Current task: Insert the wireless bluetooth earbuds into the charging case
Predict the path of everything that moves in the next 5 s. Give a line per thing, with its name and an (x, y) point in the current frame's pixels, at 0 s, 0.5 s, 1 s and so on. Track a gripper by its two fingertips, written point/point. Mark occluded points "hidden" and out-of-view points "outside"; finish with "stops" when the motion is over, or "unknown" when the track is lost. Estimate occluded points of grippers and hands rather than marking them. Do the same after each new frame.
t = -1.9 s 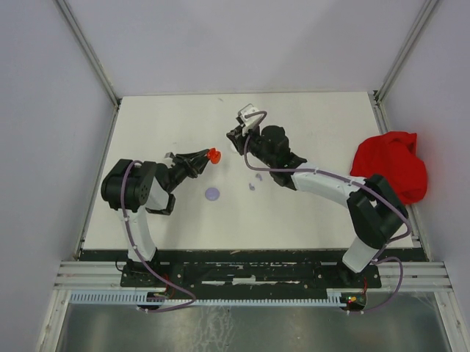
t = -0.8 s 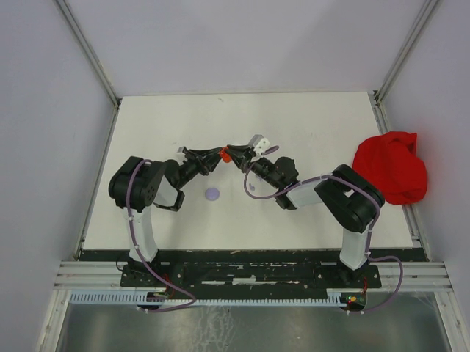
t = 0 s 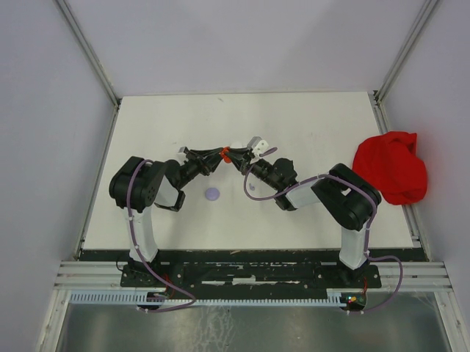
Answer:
robot's right gripper: (225, 152)/(226, 150) (225, 153)/(227, 151) (226, 153)/(228, 151) (224, 156)/(232, 146) (237, 141)/(252, 131) (243, 157)/(260, 148) (240, 164)/(257, 155) (239, 165)/(257, 156) (237, 169)/(254, 158) (229, 163)/(246, 151) (224, 163)/(240, 151)

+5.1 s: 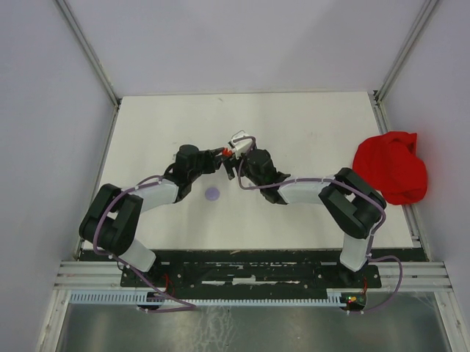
orange charging case: (227, 153) (227, 154) (226, 154) (217, 158) (218, 154) (218, 156) (218, 156) (218, 156) (218, 156) (218, 156) hidden
robot's left gripper: (224, 153)/(222, 149) (224, 153)/(222, 149) (221, 157)/(220, 152) (211, 160)/(210, 156) (212, 155)/(213, 151) (211, 158)/(213, 145) (193, 155)/(193, 140) (184, 155)/(183, 140) (185, 156)/(184, 143) (177, 152)/(176, 139) (173, 154)/(171, 141)
robot's right gripper: (224, 162)/(241, 151) (227, 160)/(245, 149) (243, 159)/(262, 150) (252, 163)/(273, 154) (254, 171)/(273, 162) (250, 176)/(268, 166) (230, 190)/(244, 177) (226, 199)/(239, 184) (221, 199)/(234, 183) (217, 200)/(229, 185) (210, 196)/(222, 180)

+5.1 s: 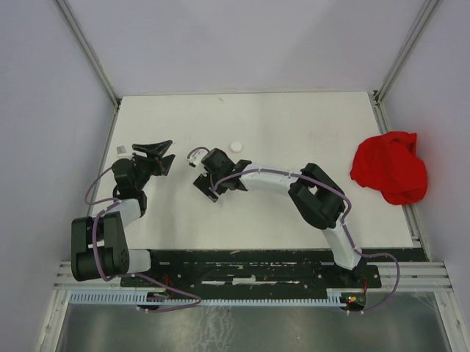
purple charging case: (212, 194) (213, 190) (215, 186) (216, 183) (217, 181) (218, 181) (219, 181) (220, 182) hidden (226, 164) (225, 164)
robot's left gripper: (173, 155)/(171, 142) (172, 155)/(169, 142) (171, 155)/(168, 142) (171, 156)/(168, 143) (172, 156)/(168, 143) (172, 156)/(169, 143) (172, 157)/(169, 144) (174, 159)/(171, 146) (194, 158)/(194, 146) (212, 160)/(214, 150) (218, 164)/(221, 156)
robot's right gripper: (210, 195)/(222, 179) (206, 193)/(218, 177) (206, 187)/(220, 173) (208, 180)/(223, 168) (207, 179)/(222, 167) (211, 185)/(225, 172) (214, 184)/(224, 175) (215, 183)/(224, 175) (220, 169)/(229, 161) stops

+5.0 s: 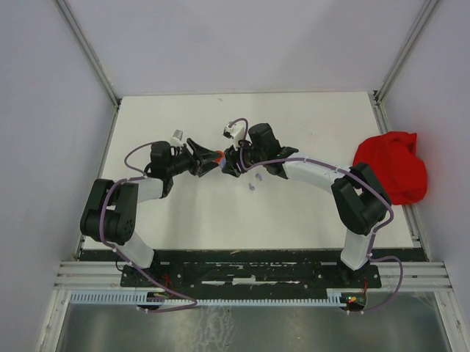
purple charging case: (225, 164) (225, 164) (225, 164) (225, 164) (225, 163) (226, 160) (227, 156) (228, 154) (228, 151) stops
robot's left gripper: (218, 164)/(221, 155) (221, 165)/(224, 158) (221, 165)/(224, 160) (222, 164)/(224, 160) (222, 162)/(223, 160) (221, 160)/(223, 157) (224, 155)/(225, 153) (225, 153)/(226, 150) (225, 149)/(226, 147) stops
robot's right gripper: (223, 170)/(230, 161) (223, 170)/(230, 161) (223, 170)/(230, 161) (223, 170)/(230, 161) (222, 170)/(231, 159) (226, 153)/(242, 141) (231, 154)/(250, 143) (232, 163)/(250, 154) (231, 160)/(250, 151) stops

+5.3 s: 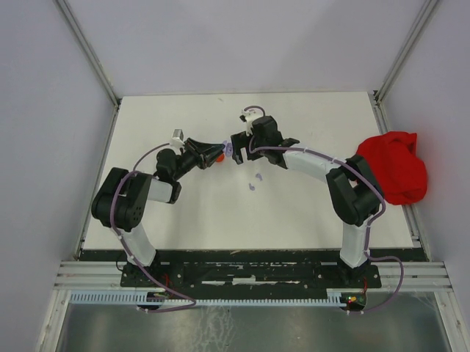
robot's right gripper: (233, 157)/(252, 149) (244, 161)/(263, 154) (256, 171)/(268, 166) (255, 171)/(265, 167) (255, 174)/(264, 169) (254, 177)/(263, 173) (254, 177)/(261, 173) stops

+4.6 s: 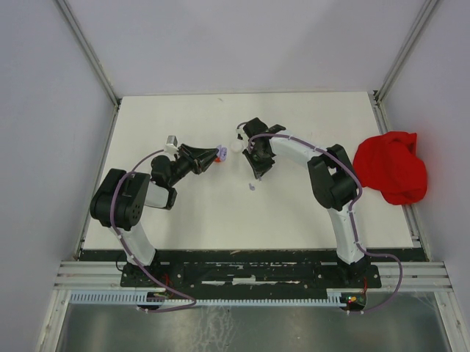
purple charging case: (222, 153) (222, 153) (222, 155) (229, 158) (234, 156) stops
purple earbud: (258, 177) (258, 177) (259, 171) hidden (245, 144) (238, 150) stops
robot's left gripper: (219, 153)/(218, 150) (219, 153)/(218, 150) (219, 154)/(218, 151) (225, 159)/(225, 156) (231, 156)/(230, 153) stops
robot's right gripper: (257, 177)/(259, 175) (257, 177)/(260, 175) (257, 168)/(260, 167) (253, 142)/(256, 141) (243, 145)/(245, 143) (236, 150)/(238, 148) (236, 153)/(238, 151) (236, 155)/(238, 152) (236, 156)/(238, 153) (235, 154)/(243, 145) (242, 144)/(254, 135)

